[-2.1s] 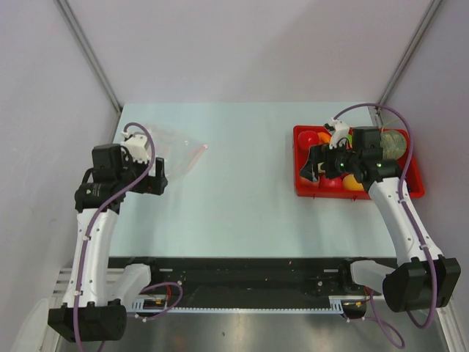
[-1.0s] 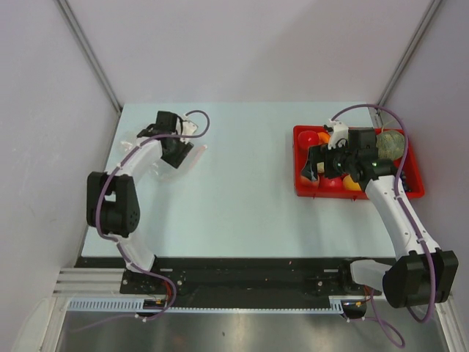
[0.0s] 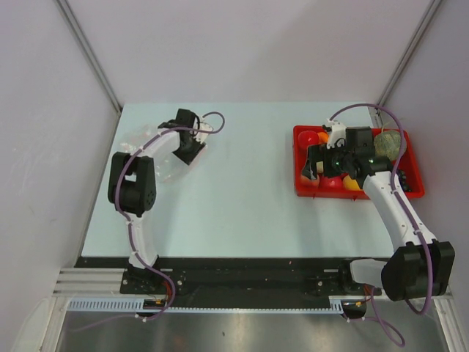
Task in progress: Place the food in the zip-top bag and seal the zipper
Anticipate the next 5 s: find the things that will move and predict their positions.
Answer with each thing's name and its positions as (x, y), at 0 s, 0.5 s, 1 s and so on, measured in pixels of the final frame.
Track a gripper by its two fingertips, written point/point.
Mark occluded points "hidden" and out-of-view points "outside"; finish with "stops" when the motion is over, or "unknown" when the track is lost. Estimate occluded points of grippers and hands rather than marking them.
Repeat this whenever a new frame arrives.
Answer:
clear zip-top bag: (166, 152) (172, 153) (194, 156) (220, 162) (226, 166) (225, 171) (227, 171) (237, 167) (233, 169) (230, 169) (229, 169)
robot's left gripper: (183, 158)/(189, 163) (190, 161)/(190, 161) (213, 148)/(213, 148) (243, 154)/(243, 154) (236, 155)/(240, 154) (230, 156)/(239, 155) (237, 168)/(237, 168) (228, 162)/(228, 162) (240, 165)/(240, 165) stops
robot's right gripper: (303, 172)/(325, 168) (307, 171)/(329, 167) (312, 152)/(331, 151) (259, 149)/(272, 151) (261, 159)/(261, 159) (256, 167)/(256, 167) (253, 165)/(253, 165) (278, 162)/(279, 162) (290, 158)/(306, 155) (304, 174)/(319, 167) (301, 185)/(317, 176)

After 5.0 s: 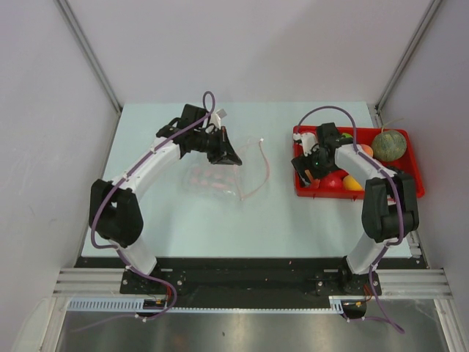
clear zip-top bag: (229, 169) (230, 168) (244, 165) (275, 164) (266, 167) (254, 168) (249, 170) (266, 166) (276, 163) (276, 159) (275, 158)
orange peach: (309, 179) (304, 168) (278, 138) (273, 136) (270, 152) (265, 169) (224, 185) (250, 180) (264, 177) stops
robot's left gripper: (241, 163)/(241, 163) (243, 161)/(243, 161) (253, 154)/(253, 154) (269, 147)/(269, 147) (262, 161)/(262, 161) (255, 159)/(255, 159) (257, 158)/(257, 158) (252, 154)/(252, 154) (258, 153)/(258, 153) (258, 146)/(258, 146) (259, 144)/(259, 144)
robot's right gripper: (301, 185)/(317, 176) (304, 162)/(318, 155) (272, 147)/(281, 137) (272, 145)/(282, 128) (275, 171)/(288, 150) (292, 170)/(307, 150) (282, 168)/(295, 159) (310, 150)/(310, 150) (316, 155)/(318, 155) (342, 131)/(365, 126) (378, 139)/(402, 136)

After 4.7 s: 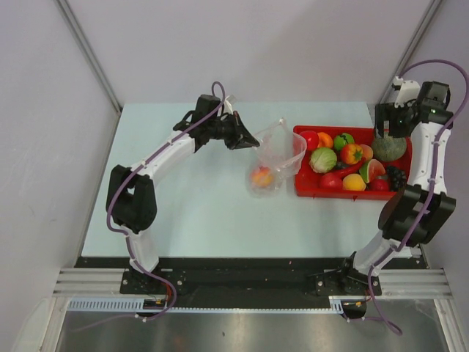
clear zip-top bag: (276, 158) (275, 158) (274, 157) (273, 158) (273, 158) (273, 158) (273, 158) (272, 157) (271, 156) (269, 154) (267, 153)
robot's right gripper: (373, 133)/(399, 131) (383, 127)/(406, 123) (383, 120)/(403, 119) (388, 126)/(407, 126) (393, 128)/(399, 127) (399, 124)/(399, 124) (401, 96)/(417, 99) (382, 121)/(401, 128) (381, 118)/(399, 125) (386, 121)/(394, 124) (374, 125)/(374, 125)

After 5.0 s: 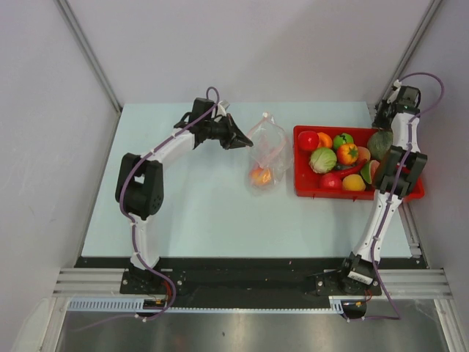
clear zip-top bag: (267, 153) (267, 153) (267, 153) (267, 153) (267, 153) (267, 153) (268, 155) (270, 158) (271, 162) stops
green melon with stem: (385, 145) (384, 145) (384, 145) (384, 145) (383, 145) (382, 139) (380, 114) (314, 100) (272, 119) (269, 139) (275, 147)
robot's left gripper: (252, 144)/(252, 144) (251, 143)/(251, 143) (251, 143)/(251, 143) (251, 143)/(251, 143) (251, 143)/(251, 143) (251, 143)/(251, 143) (253, 146)/(253, 146) (256, 151)/(256, 151) stops
robot's right gripper: (373, 125)/(373, 125) (367, 120)/(367, 120) (365, 115)/(379, 118) (366, 121)/(379, 124) (368, 125)/(368, 125) (373, 116)/(373, 116) (382, 88)/(382, 88) (314, 51)/(314, 51) (255, 101)/(255, 101) (240, 118)/(240, 118) (265, 127)/(265, 127)

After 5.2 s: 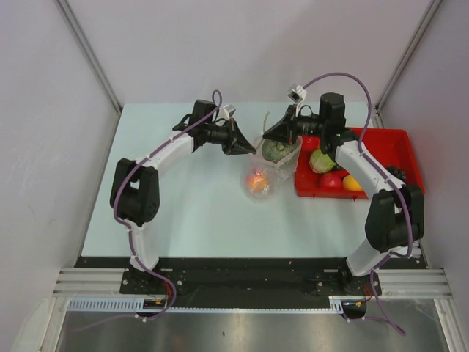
clear zip-top bag: (270, 166) (268, 165) (267, 164) (265, 164) (262, 164) (256, 162) (246, 165) (249, 166) (247, 163) stops
orange peach: (257, 182) (255, 182) (254, 182) (250, 182) (247, 181) (250, 182) (245, 187) (243, 190) (241, 188) stops
green melon with stem: (279, 149) (277, 153) (276, 153) (274, 156) (270, 158) (260, 156) (248, 170) stops
robot's left gripper: (256, 151)/(256, 151) (255, 151)/(255, 151) (255, 151)/(255, 151) (255, 151)/(255, 151) (254, 151)/(254, 151) (234, 143)/(234, 143) (217, 153)/(217, 153) (226, 157)/(226, 157) (225, 142)/(225, 142) stops
robot's right gripper: (263, 135)/(264, 135) (278, 140)/(288, 126) (286, 141)/(295, 137) (293, 144)/(299, 143) (289, 153)/(289, 153) (279, 148)/(279, 148) (270, 147)/(270, 147) (270, 151)/(270, 151) (295, 137)/(306, 133) (304, 141)/(322, 137) (300, 141)/(318, 140)

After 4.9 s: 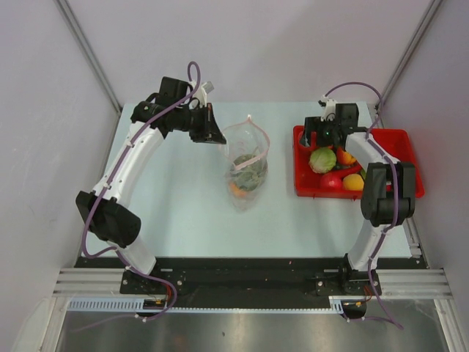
red apple: (309, 140) (306, 123) (287, 117) (260, 133) (241, 144) stops
robot's right gripper: (300, 142)/(319, 141) (305, 136)/(316, 136) (264, 121)/(273, 109) (243, 144)/(253, 134) (244, 137)/(262, 120) (324, 121)/(342, 115) (339, 159)/(351, 154) (349, 170)/(363, 167) (349, 166)/(361, 164) (352, 164)/(364, 169) (349, 168)/(359, 174)

